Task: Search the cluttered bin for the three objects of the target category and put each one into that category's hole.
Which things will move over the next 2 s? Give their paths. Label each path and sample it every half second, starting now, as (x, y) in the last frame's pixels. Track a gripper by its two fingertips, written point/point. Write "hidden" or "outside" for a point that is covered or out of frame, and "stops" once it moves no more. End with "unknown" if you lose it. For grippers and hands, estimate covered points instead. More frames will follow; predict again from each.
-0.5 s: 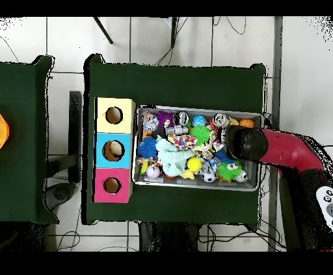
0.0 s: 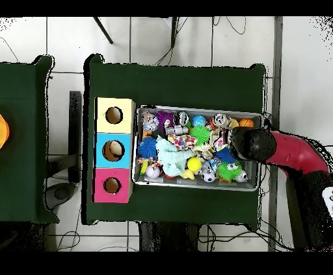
colorful patterned wrapped toy: (221, 140) (220, 141) (216, 141) (214, 141) (213, 143)
gripper: (228, 134)/(238, 134) (221, 134)/(231, 134) (215, 130)/(225, 130) (212, 131)/(222, 131) (207, 133)/(217, 133)

